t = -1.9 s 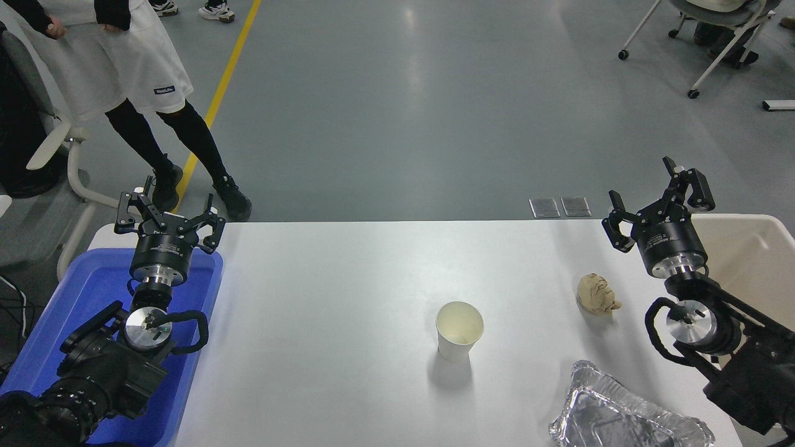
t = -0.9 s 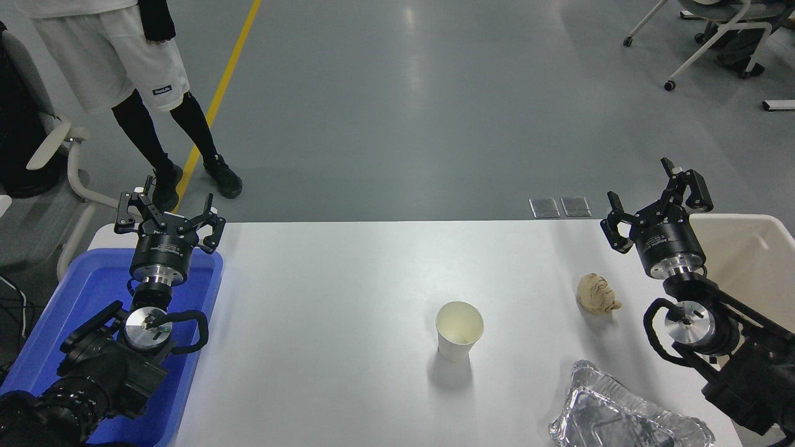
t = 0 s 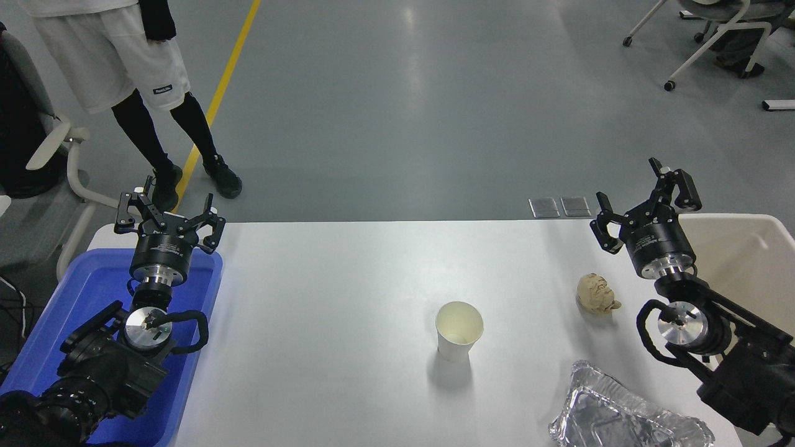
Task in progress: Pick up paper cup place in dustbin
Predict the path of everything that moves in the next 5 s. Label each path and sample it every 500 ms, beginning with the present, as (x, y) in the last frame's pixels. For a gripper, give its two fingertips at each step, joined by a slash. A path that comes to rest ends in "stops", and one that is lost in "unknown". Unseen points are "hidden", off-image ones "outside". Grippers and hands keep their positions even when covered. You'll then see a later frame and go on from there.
robot's right gripper: (652, 162)/(604, 194) (619, 160)/(585, 200) (613, 178)/(604, 224) (615, 194)/(623, 241) (585, 226)/(620, 258) (559, 246)/(613, 237) (497, 241)/(551, 223) (478, 243)/(532, 225) (476, 258)/(528, 242) (463, 263)/(509, 247) (457, 281)/(501, 266)

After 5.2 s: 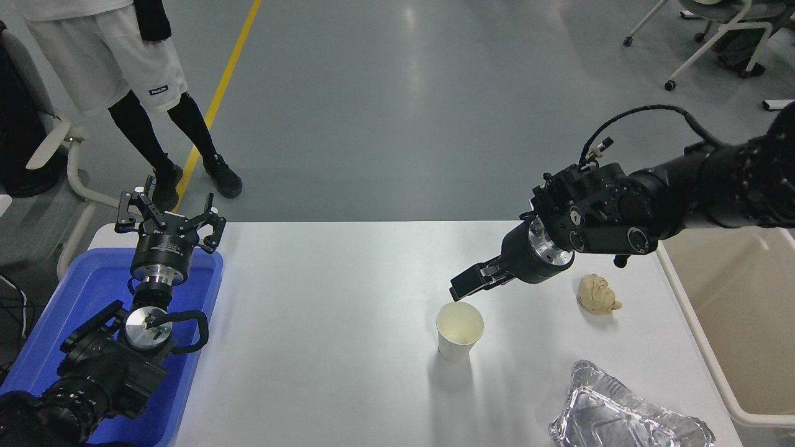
white paper cup: (458, 330) (458, 330) (458, 330) (458, 330) (455, 331) (455, 335) (478, 315) (532, 292) (568, 243) (606, 202) (659, 196)
robot's right gripper: (455, 291)/(497, 276) (459, 302)/(500, 287) (459, 312)/(499, 297) (459, 320)/(495, 308) (469, 323)/(469, 323) (469, 325)/(469, 325) (490, 306)/(490, 306) (550, 279)/(550, 279) (591, 224)/(591, 224) (622, 187)/(622, 187) (691, 185)/(691, 185)

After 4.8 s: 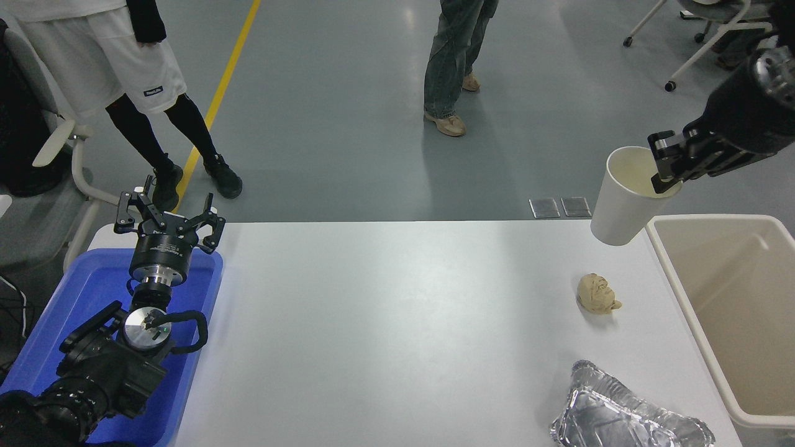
white paper cup: (631, 194) (697, 199) (749, 197) (767, 206) (783, 227) (788, 261) (789, 288) hidden hidden hidden hidden
robot's right gripper: (656, 182)/(656, 182) (735, 190)/(735, 190) (784, 198)/(784, 198) outside outside outside outside outside outside outside (756, 273)/outside

